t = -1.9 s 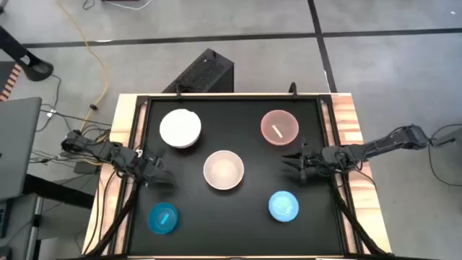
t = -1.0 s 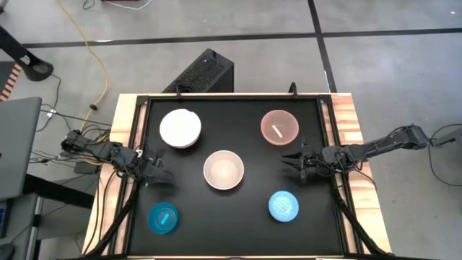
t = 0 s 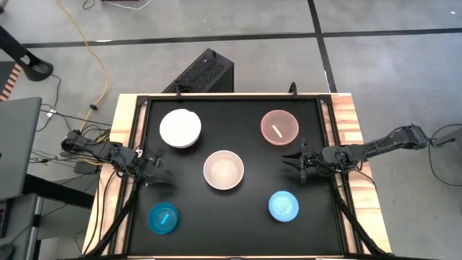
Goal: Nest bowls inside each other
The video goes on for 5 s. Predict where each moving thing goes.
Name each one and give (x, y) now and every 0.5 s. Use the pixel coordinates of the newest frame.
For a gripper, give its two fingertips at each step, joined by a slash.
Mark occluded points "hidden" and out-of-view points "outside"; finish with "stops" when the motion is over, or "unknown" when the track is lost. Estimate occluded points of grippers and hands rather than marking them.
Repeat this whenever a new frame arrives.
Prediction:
translucent pink bowl: (279, 128) (279, 128) (279, 128) (279, 128) (279, 128) (279, 128) (278, 128) (277, 128) (263, 127) (230, 123) (197, 119)
left gripper: (175, 178)/(173, 184) (175, 177)/(173, 183) (178, 152)/(178, 156) (170, 134)/(172, 136) (170, 126)/(174, 129) (170, 118)/(177, 123) (170, 115)/(178, 121) (170, 116)/(179, 122) (167, 117)/(175, 122) (160, 118)/(166, 123) (152, 119)/(156, 125)
right gripper: (282, 161)/(282, 156) (282, 161)/(282, 156) (282, 161)/(282, 156) (282, 156)/(282, 151) (286, 144)/(286, 137) (289, 133)/(289, 123) (289, 128)/(290, 119) (286, 127)/(288, 120) (272, 126)/(275, 120) (240, 122)/(243, 117) (209, 118)/(211, 113)

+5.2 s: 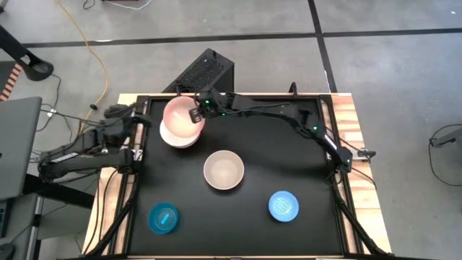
translucent pink bowl: (184, 117) (183, 121) (181, 124) stops
left gripper: (149, 120)/(152, 125) (148, 119)/(151, 125) (147, 118)/(150, 124) (146, 118)/(149, 124) (146, 118)/(149, 124) (146, 118)/(149, 124) (146, 118)/(149, 124) (150, 118)/(153, 125) (161, 120)/(165, 126) (164, 120)/(165, 129) (165, 123)/(170, 126)
right gripper: (196, 117)/(199, 112) (196, 120)/(198, 115) (195, 123)/(197, 117) (194, 124)/(196, 119) (194, 123)/(196, 117) (194, 122)/(196, 116) (196, 121)/(197, 114) (195, 131)/(199, 125) (199, 147)/(202, 142) (205, 140)/(209, 134) (219, 155)/(222, 146)

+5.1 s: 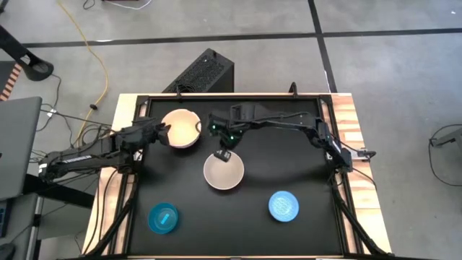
beige bowl: (224, 170) (224, 169) (224, 168) (225, 167) (226, 165) (220, 160) (209, 153) (199, 145) (191, 134) (183, 119) (180, 117)
left gripper: (165, 123)/(171, 126) (170, 118)/(175, 121) (170, 118)/(175, 121) (170, 118)/(175, 121) (170, 118)/(175, 121) (169, 117)/(174, 120) (167, 113)/(172, 117) (166, 110)/(170, 114) (164, 106)/(168, 110) (161, 102)/(166, 107) (160, 101)/(165, 106)
right gripper: (222, 157)/(224, 149) (225, 161)/(227, 152) (226, 160)/(227, 154) (226, 157)/(227, 151) (226, 154)/(227, 148) (222, 149)/(224, 144) (216, 144)/(218, 139) (209, 138)/(212, 134) (203, 129)/(206, 125) (198, 117)/(201, 113) (195, 116)/(198, 112)

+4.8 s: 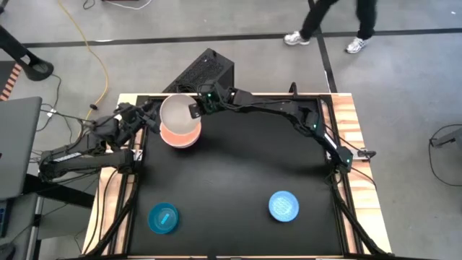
beige bowl: (180, 114) (180, 121) (180, 126) stops
left gripper: (160, 100)/(165, 105) (160, 103)/(165, 108) (160, 108)/(165, 112) (172, 122)/(175, 126) (185, 151)/(181, 158) (177, 176)/(170, 183) (178, 202)/(169, 208) (192, 210)/(181, 213) (205, 169)/(204, 172) (210, 146)/(210, 155) (211, 145)/(211, 155)
right gripper: (196, 113)/(199, 109) (194, 119)/(197, 114) (195, 120)/(199, 114) (205, 119)/(209, 113) (235, 136)/(241, 132) (252, 148)/(258, 145) (263, 157)/(270, 155) (281, 173)/(288, 171) (285, 199)/(292, 195) (282, 204)/(288, 197) (277, 203)/(282, 197)

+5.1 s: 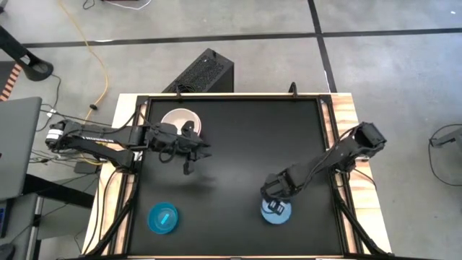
light blue bowl: (276, 209) (253, 170) (236, 157) (231, 149) (229, 150) (222, 149) (221, 150) (215, 139) (191, 117) (185, 117) (184, 123)
left gripper: (212, 145)/(212, 155) (216, 137)/(215, 141) (226, 150)/(224, 155) (223, 147)/(220, 155) (222, 148)/(219, 155) (214, 148)/(213, 152) (212, 149)/(211, 152) (206, 138)/(204, 142) (183, 117)/(180, 120) (177, 116)/(174, 120) (176, 121)/(173, 125)
right gripper: (276, 202)/(281, 197) (259, 167)/(263, 162) (243, 155)/(246, 150) (239, 148)/(243, 144) (237, 149)/(240, 145) (231, 150)/(235, 146) (230, 153)/(235, 146) (242, 145)/(240, 136) (250, 145)/(246, 135) (243, 138)/(240, 129) (233, 127)/(231, 120)

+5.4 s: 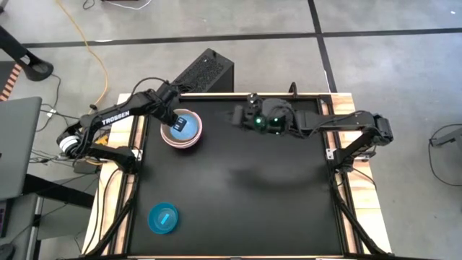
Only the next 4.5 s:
left gripper: (175, 125)/(172, 129) (173, 126)/(170, 129) (174, 125)/(170, 129) (176, 123)/(170, 129) (177, 122)/(169, 128) (174, 125)/(166, 131) (163, 151)/(157, 157) (178, 184)/(170, 189) (195, 217)/(178, 217) (194, 225)/(174, 224)
right gripper: (224, 119)/(224, 113) (216, 113)/(216, 109) (215, 113)/(215, 109) (214, 110)/(214, 107) (214, 110)/(214, 106) (215, 111)/(215, 107) (218, 117)/(218, 112) (221, 124)/(221, 119) (220, 134)/(219, 130) (217, 137)/(217, 133)

